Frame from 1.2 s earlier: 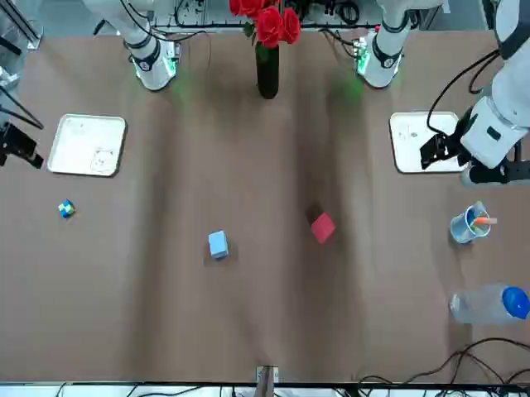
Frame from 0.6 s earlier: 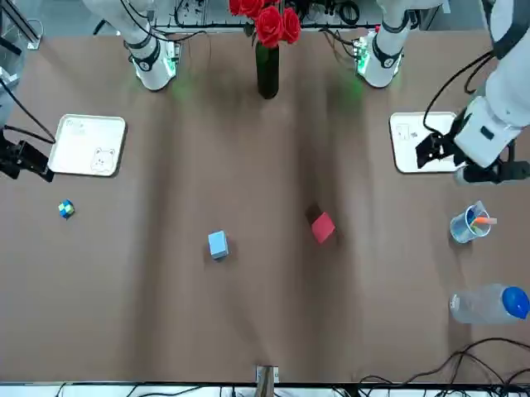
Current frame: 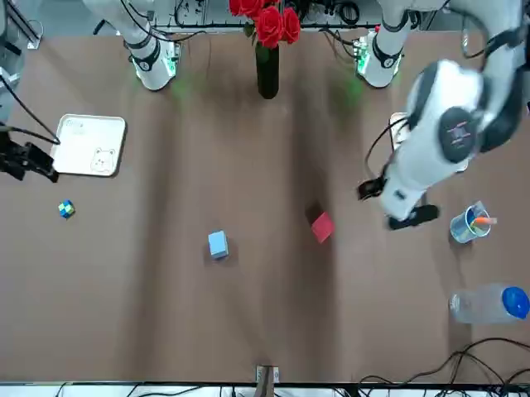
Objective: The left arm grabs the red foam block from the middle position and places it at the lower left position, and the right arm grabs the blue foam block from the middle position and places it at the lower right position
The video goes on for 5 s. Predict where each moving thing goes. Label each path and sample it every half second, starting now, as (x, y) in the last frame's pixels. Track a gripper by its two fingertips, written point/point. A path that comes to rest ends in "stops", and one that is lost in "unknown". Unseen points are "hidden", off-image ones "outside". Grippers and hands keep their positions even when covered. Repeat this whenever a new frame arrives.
red foam block: (323, 227) (323, 227) (323, 227) (323, 227) (323, 227) (340, 220) (369, 207) (400, 190) (432, 172) (457, 157) (450, 156)
blue foam block: (218, 245) (218, 245) (218, 245) (218, 245) (218, 245) (218, 245) (218, 245) (192, 249) (160, 253) (125, 256) (73, 247)
left gripper: (55, 181)/(51, 161) (107, 206)/(108, 185) (158, 232)/(166, 209) (210, 257)/(223, 232) (218, 255)/(229, 231) (221, 256)/(230, 232) (222, 257)/(228, 234) (197, 258)/(202, 239) (167, 259)/(170, 245) (133, 260)/(135, 249) (79, 254)/(82, 243)
right gripper: (360, 198)/(359, 187) (345, 213)/(346, 198) (330, 228)/(333, 209) (315, 243)/(320, 220) (314, 242)/(319, 220) (331, 235)/(336, 213) (361, 224)/(365, 202) (393, 205)/(396, 187) (426, 183)/(427, 171) (453, 165)/(451, 158) (448, 164)/(446, 156)

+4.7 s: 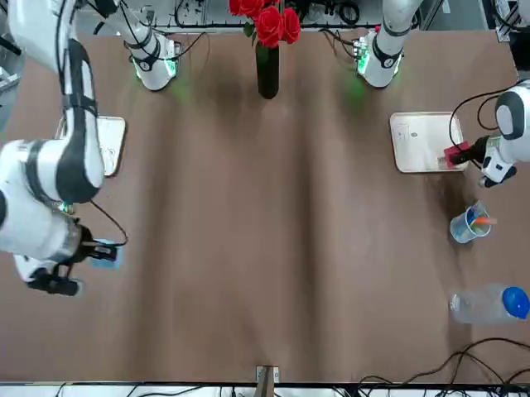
blue foam block: (106, 254) (51, 242) (26, 224) (19, 203) (30, 187) (44, 170) (53, 155) (61, 148) (66, 145) stops
left gripper: (113, 260)/(116, 247) (55, 250)/(59, 240) (25, 234)/(31, 225) (24, 208)/(28, 200) (34, 190)/(35, 179) (48, 172)/(47, 160) (57, 156)/(54, 143) (56, 148)/(62, 136) (47, 148)/(67, 137) (33, 160)/(55, 146) (33, 190)/(40, 173)
right gripper: (453, 163)/(451, 156) (444, 165)/(443, 157) (450, 166)/(449, 159) (469, 187)/(468, 174) (440, 190)/(438, 174) (431, 177)/(430, 158) (432, 172)/(431, 152) (432, 170)/(431, 150) stops

